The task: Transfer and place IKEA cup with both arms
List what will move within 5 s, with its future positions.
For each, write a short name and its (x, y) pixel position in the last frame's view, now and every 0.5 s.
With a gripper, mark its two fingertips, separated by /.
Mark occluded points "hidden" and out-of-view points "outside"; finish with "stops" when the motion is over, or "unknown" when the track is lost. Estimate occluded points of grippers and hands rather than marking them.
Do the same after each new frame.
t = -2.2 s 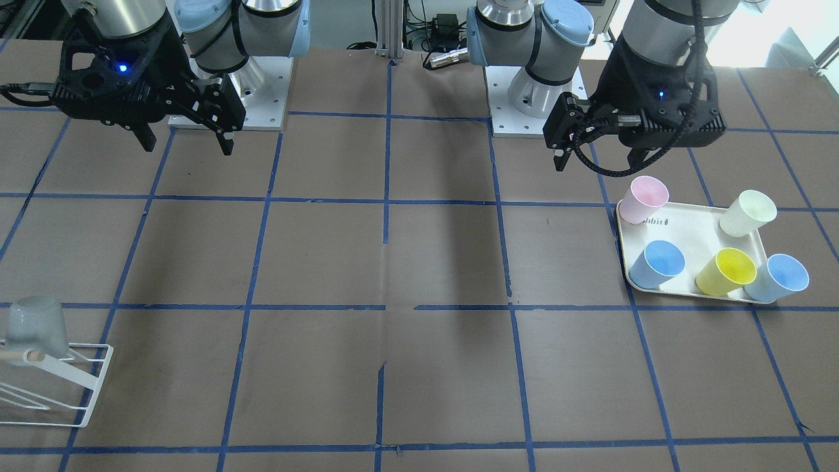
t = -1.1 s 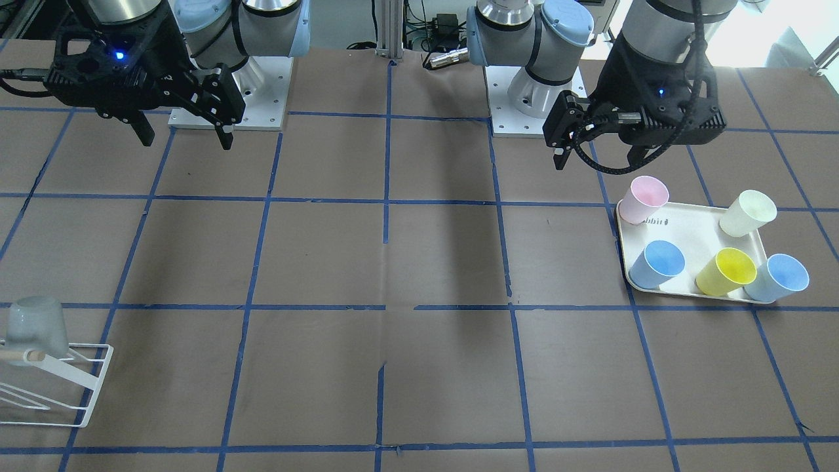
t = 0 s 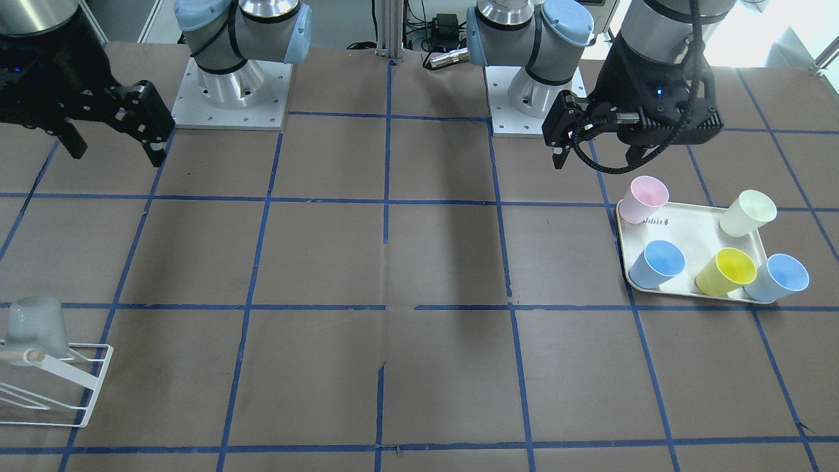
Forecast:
grey plastic cup: (38, 326) (38, 326) (38, 326) (38, 326) (38, 326) (38, 326) (38, 326) (38, 326) (31, 329) (27, 326) (67, 276)
robot's right gripper: (161, 163)/(88, 156) (96, 176)/(28, 162) (76, 224)/(10, 216) (67, 271)/outside (55, 286)/outside (53, 298)/outside (62, 308)/(4, 303) (63, 315)/(7, 311) (53, 319)/(11, 316) (41, 310)/outside (54, 259)/(10, 256)

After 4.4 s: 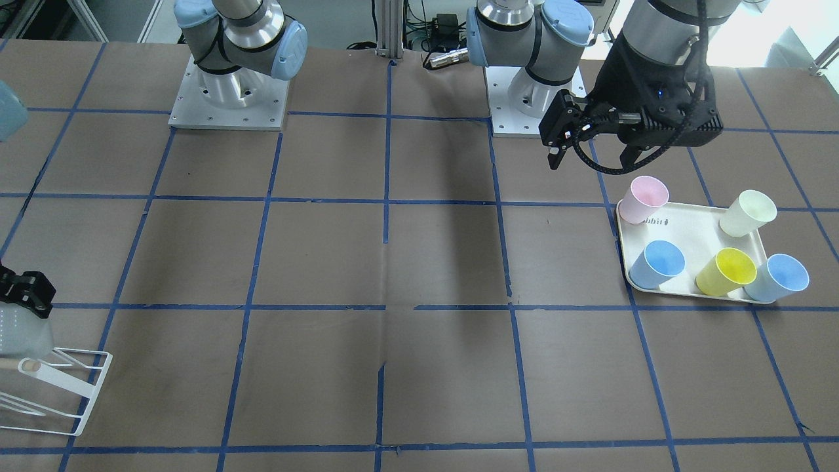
grey plastic cup: (22, 332) (62, 282) (103, 234) (164, 194) (224, 154) (282, 118) (324, 98) (329, 105) (335, 111) (341, 116) (347, 116)
robot's left gripper: (620, 166)/(554, 166) (621, 166)/(555, 166) (618, 167)/(553, 166) (623, 168)/(569, 156) (596, 173)/(560, 145) (521, 187)/(507, 158) (434, 178)/(424, 144) (413, 175)/(402, 137) (397, 167)/(389, 130) (368, 160)/(361, 118) (367, 158)/(360, 118)
robot's right gripper: (41, 314)/outside (50, 266)/(6, 263) (114, 215)/(78, 216) (182, 171)/(155, 179) (232, 124)/(213, 148) (273, 90)/(258, 127) (319, 67)/(307, 111) (329, 62)/(318, 107) (327, 80)/(315, 124) (332, 93)/(321, 136) (336, 94)/(325, 137)

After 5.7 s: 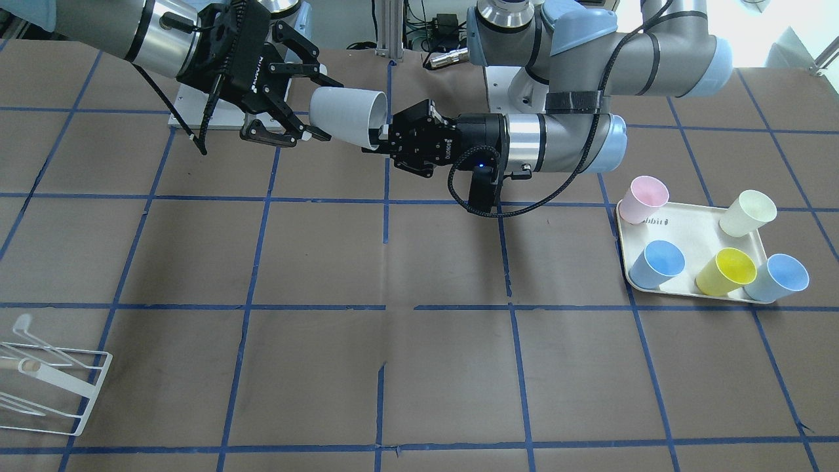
grey plastic cup: (349, 115) (347, 113) (379, 122) (477, 154) (557, 174) (629, 188) (701, 203) (722, 208) (711, 208) (701, 208) (695, 210)
robot's left gripper: (359, 147)/(357, 135) (358, 137)/(358, 135) (381, 145)/(380, 144) (491, 176)/(490, 175) (620, 185)/(618, 184) (721, 189)/(719, 188) (754, 211)/(752, 210) (743, 219)/(741, 218) (731, 221)/(730, 220) (718, 217)/(716, 216) (715, 216)/(713, 215)
robot's right gripper: (337, 93)/(326, 137) (334, 86)/(317, 145) (323, 93)/(303, 154) (291, 108)/(269, 165) (259, 117)/(225, 166) (244, 132)/(192, 166) (212, 160)/(144, 173) (215, 164)/(144, 167) (223, 162)/(154, 162) (226, 165)/(157, 165) (224, 169)/(155, 169)

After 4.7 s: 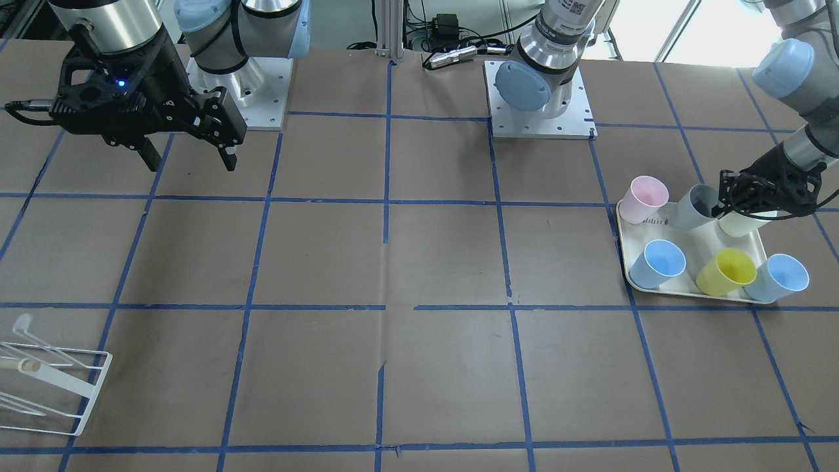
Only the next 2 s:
robot's left gripper: (715, 216)/(714, 215) (717, 217)/(710, 214) (747, 205)/(712, 192) (752, 177)/(702, 167) (628, 148)/(569, 147)

